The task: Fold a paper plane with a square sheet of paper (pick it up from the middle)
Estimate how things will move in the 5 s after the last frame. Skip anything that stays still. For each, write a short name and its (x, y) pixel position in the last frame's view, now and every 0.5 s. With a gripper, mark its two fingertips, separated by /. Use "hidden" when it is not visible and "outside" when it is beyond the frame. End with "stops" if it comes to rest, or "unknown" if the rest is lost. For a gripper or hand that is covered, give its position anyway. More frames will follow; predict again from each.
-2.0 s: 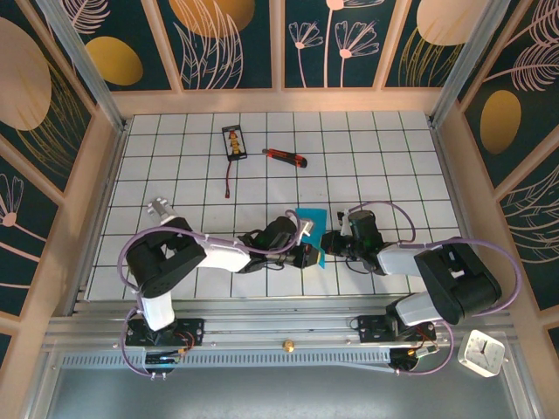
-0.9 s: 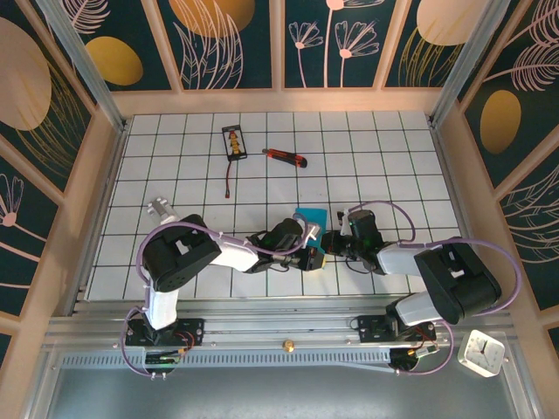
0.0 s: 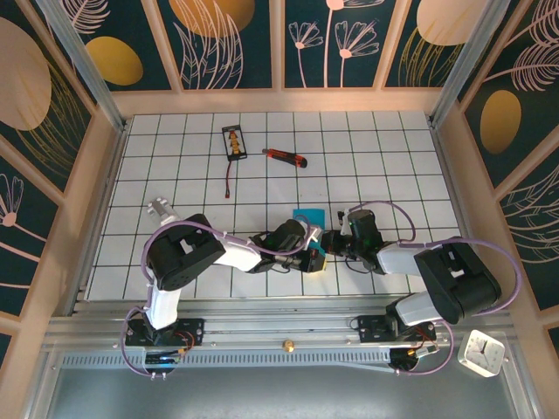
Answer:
robot's left gripper: (325, 264)/(325, 264) (319, 267)/(320, 267) (325, 264)/(325, 264) (326, 265)/(327, 265) (327, 266)/(327, 266) (327, 267)/(327, 267) (327, 273)/(328, 273) (312, 252)/(312, 252) (315, 241)/(315, 241) (314, 240)/(315, 240) (308, 243)/(308, 243)

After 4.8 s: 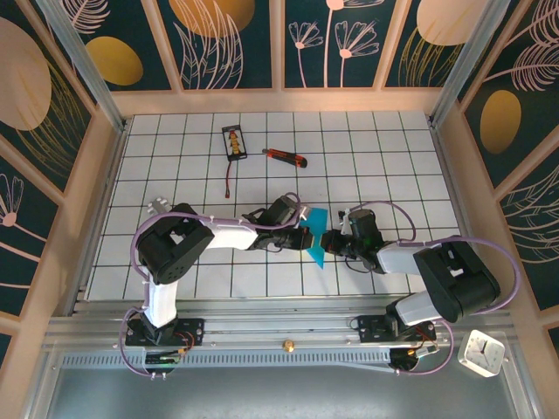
robot's right gripper: (321, 242)/(321, 242) (321, 242)/(321, 242) (321, 238)/(326, 240) (315, 252)/(315, 252) (313, 255)/(313, 255) (315, 257)/(316, 257) (316, 256)/(317, 256) (317, 256)/(317, 256) (319, 262)/(319, 262) (325, 265)/(325, 265) (319, 256)/(320, 256)

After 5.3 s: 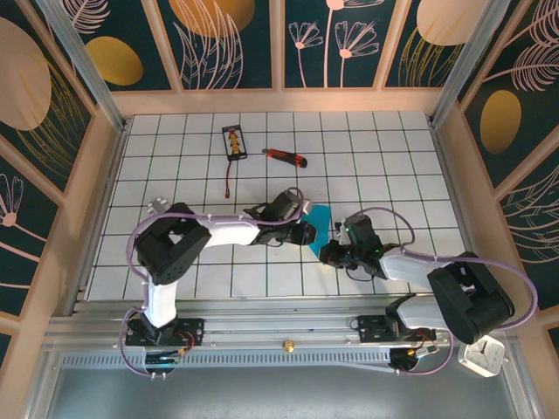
robot's left gripper: (307, 235)/(313, 236) (314, 250)/(315, 250) (317, 246)/(317, 246) (312, 241)/(313, 241) (306, 232)/(307, 232) (294, 219)/(294, 219) (292, 221)/(299, 221) (294, 223)/(304, 223) (294, 234)/(305, 233) (299, 230)/(309, 229) (298, 229)/(307, 226)
robot's right gripper: (320, 256)/(320, 257) (320, 257)/(320, 257) (320, 257)/(321, 257) (320, 257)/(321, 257) (320, 257)/(321, 257) (320, 257)/(321, 257) (323, 242)/(325, 243) stops

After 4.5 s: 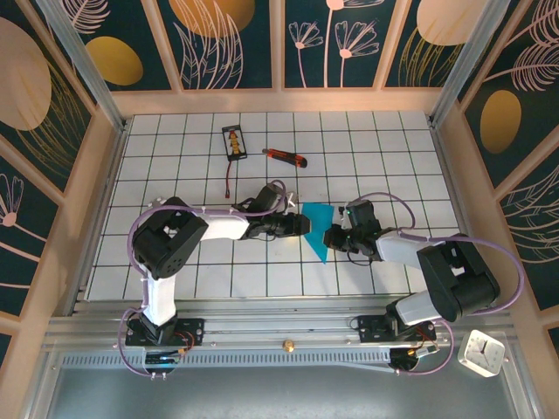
blue paper sheet: (319, 228) (315, 227) (312, 227) (306, 227) (292, 232) stops
robot's left gripper: (299, 230)/(309, 229) (298, 229)/(307, 226) (303, 229)/(305, 228) (289, 227)/(289, 227) (278, 232)/(278, 232) (277, 235)/(277, 235) (282, 235)/(283, 235) stops
robot's right gripper: (325, 239)/(326, 240) (325, 239)/(326, 240) (325, 239)/(326, 239) (314, 236)/(318, 237) (293, 243)/(295, 243) (287, 244)/(293, 243) (284, 250)/(294, 246) (289, 248)/(298, 245) (291, 247)/(301, 244) stops

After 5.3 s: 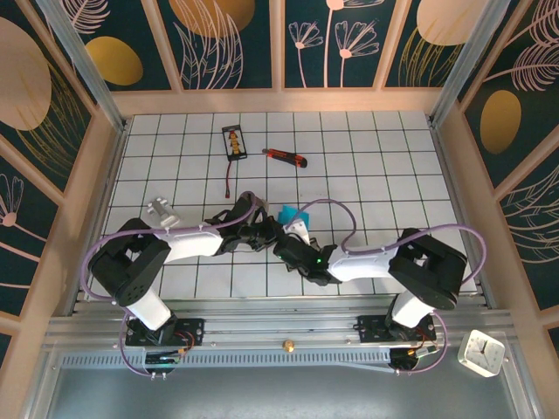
blue paper sheet: (292, 234) (295, 241) stops
robot's left gripper: (283, 236)/(285, 234) (275, 225)/(278, 223) (283, 231)/(283, 231) (282, 234)/(282, 234) (280, 233)/(281, 233) (281, 225)/(281, 225) (284, 225)/(284, 225) (278, 235)/(278, 235) (277, 235)/(278, 235) (277, 234)/(277, 234) (282, 222)/(282, 222)
robot's right gripper: (296, 246)/(297, 246) (302, 248)/(303, 248) (303, 251)/(303, 251) (306, 252)/(306, 252) (308, 253)/(308, 253) (308, 254)/(308, 254) (301, 251)/(301, 251) (302, 254)/(302, 254) stops

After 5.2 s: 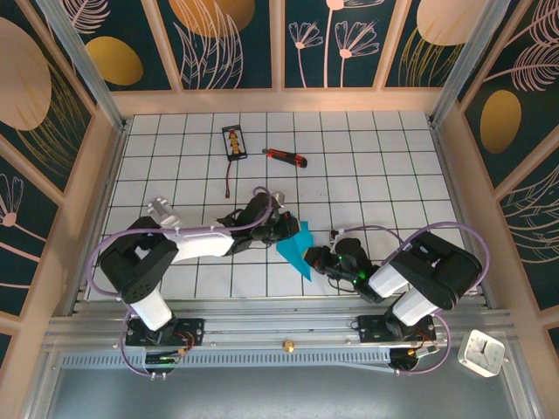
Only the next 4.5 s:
robot's right gripper: (304, 254)/(305, 254) (305, 254)/(305, 254) (304, 254)/(305, 254) (304, 254)/(304, 254) (303, 253)/(303, 254) (304, 253)/(305, 254) (313, 251)/(316, 253) (305, 257)/(308, 258) (306, 250)/(311, 251) (305, 255)/(312, 256)

